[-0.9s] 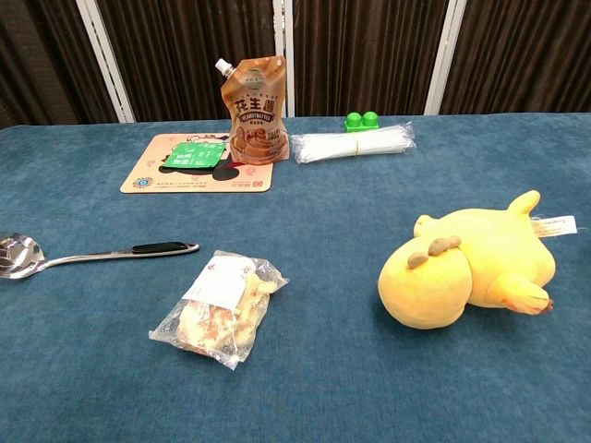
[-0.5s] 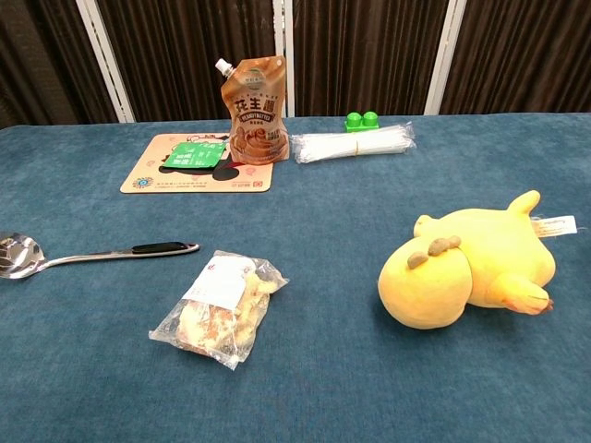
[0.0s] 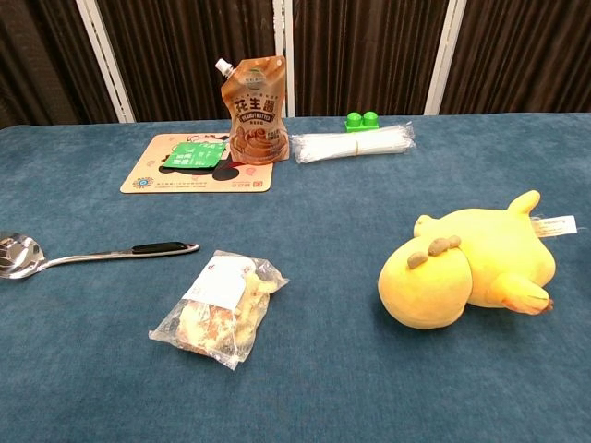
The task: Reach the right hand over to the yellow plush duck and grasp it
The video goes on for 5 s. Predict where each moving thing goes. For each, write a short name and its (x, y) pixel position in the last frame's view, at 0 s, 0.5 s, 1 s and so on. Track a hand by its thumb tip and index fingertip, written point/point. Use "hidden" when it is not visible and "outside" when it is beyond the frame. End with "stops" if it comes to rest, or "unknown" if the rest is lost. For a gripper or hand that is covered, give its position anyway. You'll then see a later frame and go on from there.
yellow plush duck: (466, 264) (466, 264) (466, 264) (466, 264) (465, 262) (479, 246) (472, 262) (474, 267) (470, 260) (485, 243) (480, 255)
right robot hand: outside outside outside (490, 265)/(428, 212) (478, 274)/(419, 223) (504, 243)/(448, 197) (499, 269)/(441, 217) (488, 287)/(421, 232) (483, 275)/(414, 225) (510, 239)/(448, 195) (507, 257)/(446, 211)

